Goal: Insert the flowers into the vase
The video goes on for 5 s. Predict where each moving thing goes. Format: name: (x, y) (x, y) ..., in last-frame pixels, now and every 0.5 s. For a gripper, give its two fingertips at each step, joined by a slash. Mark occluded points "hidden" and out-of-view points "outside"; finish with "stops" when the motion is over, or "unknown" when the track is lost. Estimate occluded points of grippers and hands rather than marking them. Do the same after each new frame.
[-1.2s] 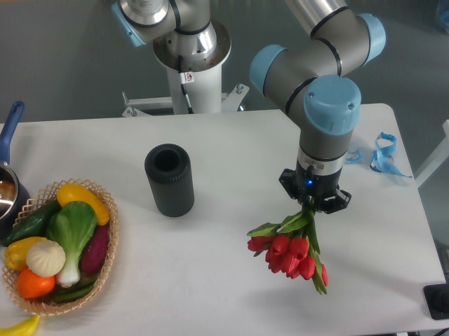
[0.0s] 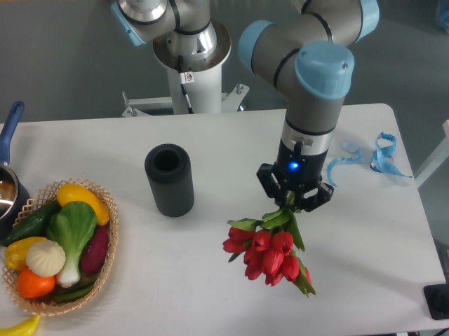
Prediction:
red tulip bouquet: (272, 247) (222, 225) (150, 168) (150, 129) (150, 98) (148, 101) (147, 111) (148, 124) (150, 136) (153, 144) (157, 148)
gripper: (284, 214)/(284, 214) (228, 231)/(228, 231) (153, 176)/(153, 176) (154, 144)/(153, 143) (154, 130)/(153, 129) (152, 133)/(151, 132) (153, 140)/(151, 139) (158, 150)/(154, 146) (163, 160)/(151, 148) (180, 165)/(151, 138) (187, 163)/(157, 137)

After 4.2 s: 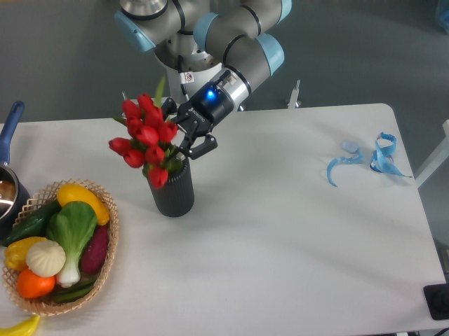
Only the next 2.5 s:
red tulip bouquet: (150, 142) (155, 146) (159, 150) stops
gripper: (175, 165)/(148, 139) (183, 165)/(153, 138) (194, 163)/(163, 137) (215, 164)/(182, 141) (250, 152)/(213, 135) (315, 146)/(276, 136)

